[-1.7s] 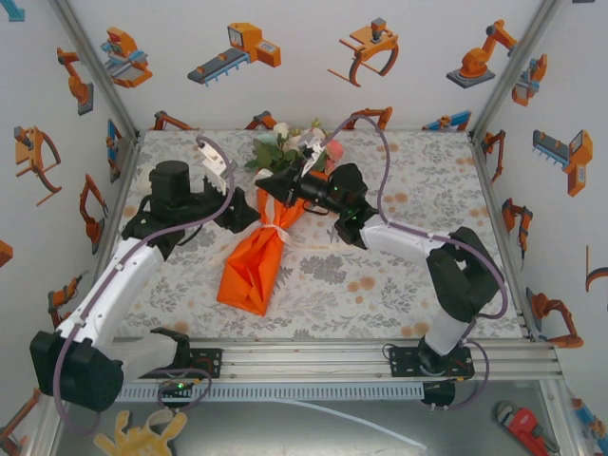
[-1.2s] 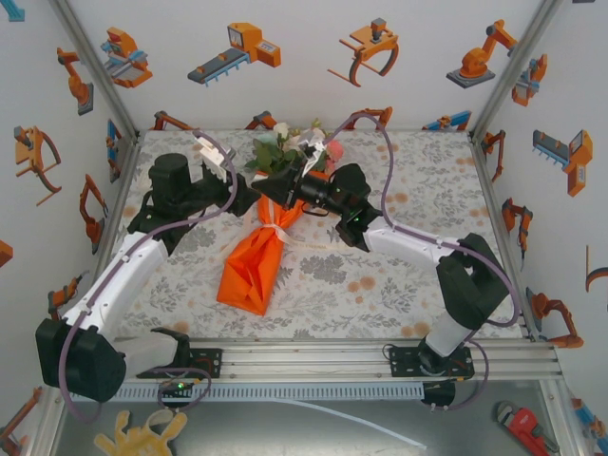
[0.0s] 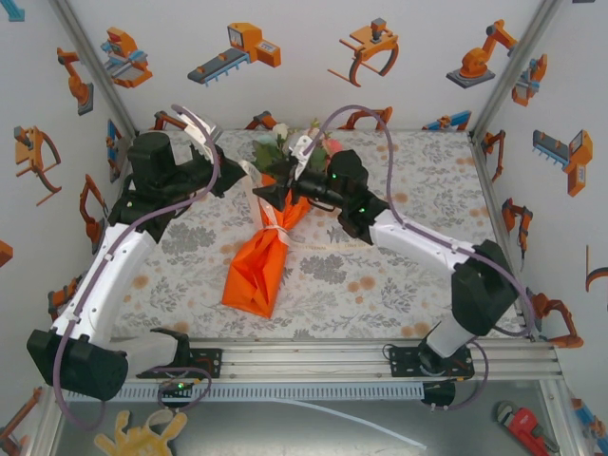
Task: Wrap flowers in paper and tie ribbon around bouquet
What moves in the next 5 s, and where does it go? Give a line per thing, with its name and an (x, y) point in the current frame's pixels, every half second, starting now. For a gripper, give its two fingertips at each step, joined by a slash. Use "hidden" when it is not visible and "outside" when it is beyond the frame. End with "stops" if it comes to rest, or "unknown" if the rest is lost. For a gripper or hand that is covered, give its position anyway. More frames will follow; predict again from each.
flower bouquet in orange paper: (275, 217) (275, 217) (275, 217) (275, 217) (275, 217) (274, 216) (271, 216) (271, 216) (272, 216) (277, 217) (294, 218)
cream ribbon: (289, 230) (290, 231) (291, 232) (291, 233) (291, 233) (291, 233) (290, 234) (290, 234) (304, 236) (320, 238) (333, 238)
robot's left gripper: (245, 157)/(245, 157) (250, 159)/(250, 159) (225, 168)/(241, 182) (238, 176)/(254, 187) (253, 173)/(254, 173) (254, 165)/(254, 165) (254, 167)/(254, 167) (253, 168)/(253, 168) (256, 170)/(256, 170) (313, 191)/(313, 191) (313, 184)/(313, 184)
robot's right gripper: (254, 177)/(265, 159) (243, 172)/(245, 167) (243, 167)/(243, 167) (243, 164)/(243, 164) (243, 162)/(246, 158) (336, 160)/(350, 159) (435, 213)/(451, 225) (444, 228)/(463, 243) (433, 230)/(443, 240) (455, 214)/(455, 214) (433, 192)/(443, 202)

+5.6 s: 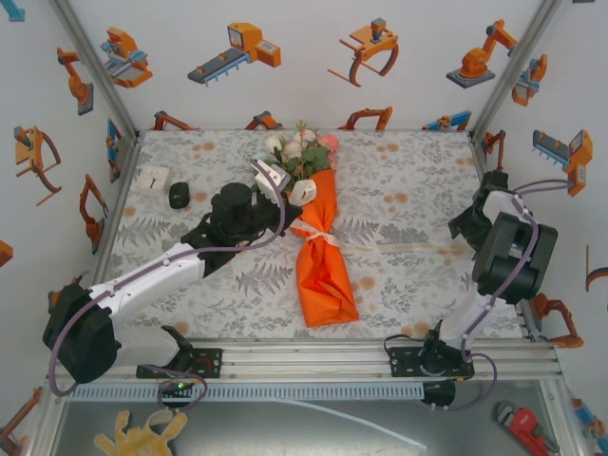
cream ribbon: (350, 239) (350, 239) (350, 239) (336, 234) (323, 228) (311, 223) (303, 220) stops
robot's left gripper: (302, 197)/(302, 197) (300, 195)/(300, 195) (296, 196)/(296, 196) (295, 197)/(295, 197) (293, 194)/(293, 194) (301, 216)/(301, 216) (308, 187)/(308, 187) (296, 180)/(296, 180) (294, 182)/(294, 182) stops
robot's right gripper: (469, 232)/(486, 250) (481, 235)/(481, 235) (481, 235)/(496, 253) (478, 236)/(478, 236) (374, 179)/(374, 179) (254, 162)/(268, 168) (339, 174)/(362, 176) (261, 267)/(263, 245) (251, 247)/(250, 227) (257, 238)/(256, 221) (265, 237)/(265, 230)

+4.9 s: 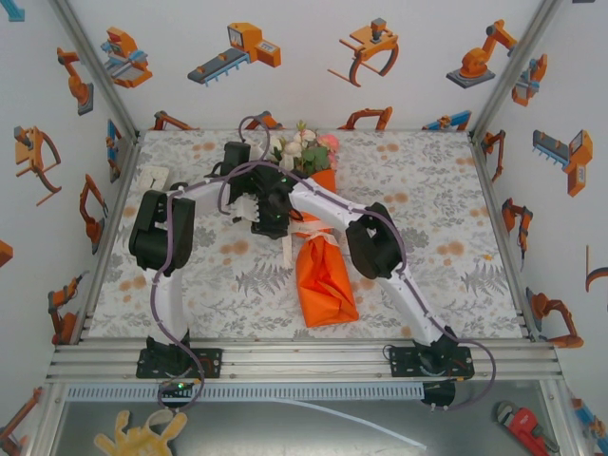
cream ribbon: (298, 220) (300, 220) (299, 221) (299, 222) (299, 225) (300, 222) (302, 227) (295, 235) (282, 254) (283, 249) (285, 249)
robot's left gripper: (292, 183)/(292, 183) (291, 181)/(291, 181) (294, 192)/(294, 192) (296, 182)/(296, 182) (299, 203)/(299, 203) (294, 201)/(294, 201) (295, 203)/(295, 203) (292, 205)/(292, 205) (291, 205)/(291, 205) (291, 203)/(291, 203) (309, 204)/(309, 204)
robot's right gripper: (263, 237)/(262, 225) (268, 238)/(268, 238) (248, 243)/(248, 243) (250, 252)/(250, 252) (231, 229)/(231, 229) (268, 244)/(268, 244) (308, 208)/(308, 208) (249, 277)/(250, 270) (257, 241)/(263, 235) (260, 253)/(266, 253) (282, 236)/(291, 238)

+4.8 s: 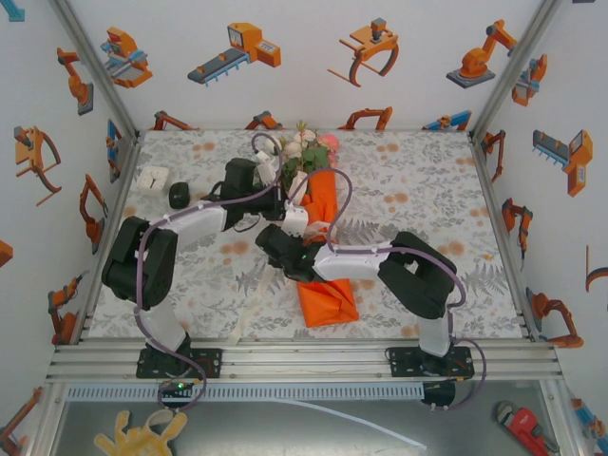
cream ribbon: (284, 249) (286, 249) (288, 249) (284, 252) (291, 255) (297, 255) (299, 250) (301, 246) stops
robot's right gripper: (276, 238)/(284, 239) (291, 233)/(302, 237) (294, 231)/(299, 233) (277, 235)/(277, 235) (291, 238)/(291, 238) (295, 233)/(295, 233) (291, 220)/(291, 220) (313, 220)/(313, 220) (315, 222)/(320, 218) (315, 220)/(324, 215) (321, 216)/(335, 210)

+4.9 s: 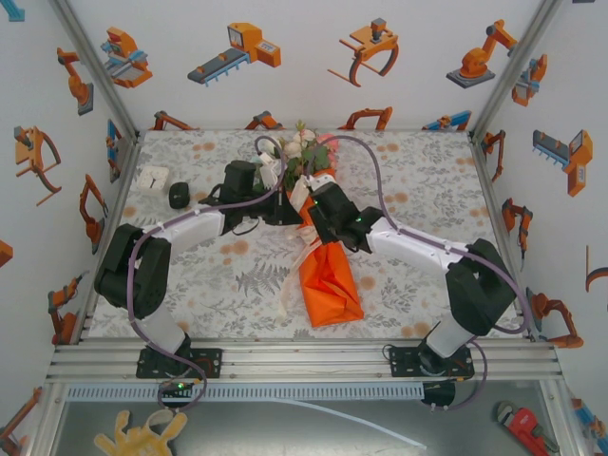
robot's left gripper: (303, 207)/(303, 207) (287, 218)/(293, 218) (261, 204)/(275, 206) (304, 209)/(312, 217) (318, 210)/(323, 218) (318, 219)/(321, 227) (320, 220)/(321, 223) stops
robot's right gripper: (320, 218)/(334, 212) (316, 218)/(327, 214) (317, 220)/(323, 218) (318, 223)/(322, 221) (313, 226)/(317, 223) (314, 226)/(317, 223) (312, 223)/(322, 216) (341, 212)/(345, 212) (328, 218)/(331, 218) (324, 215)/(327, 216) (323, 220)/(326, 220)

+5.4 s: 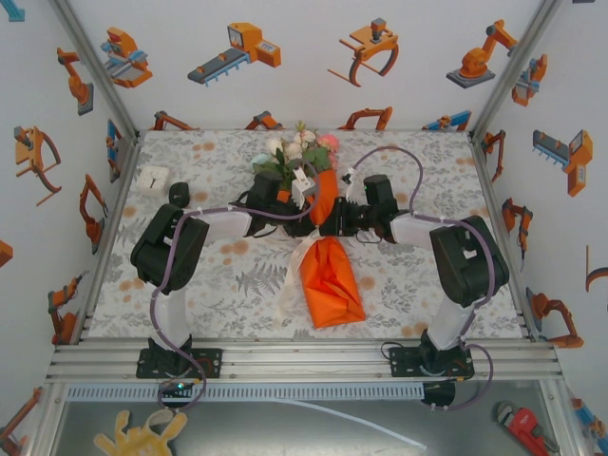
robot's left gripper: (323, 221)/(323, 222) (323, 222)/(323, 223) (323, 223)/(324, 224) (320, 224)/(320, 224) (318, 223)/(319, 224) (320, 225)/(321, 226) (318, 223)/(319, 224) (311, 217)/(315, 221) (313, 219)/(313, 219) (317, 221)/(317, 221) (318, 219)/(318, 219)

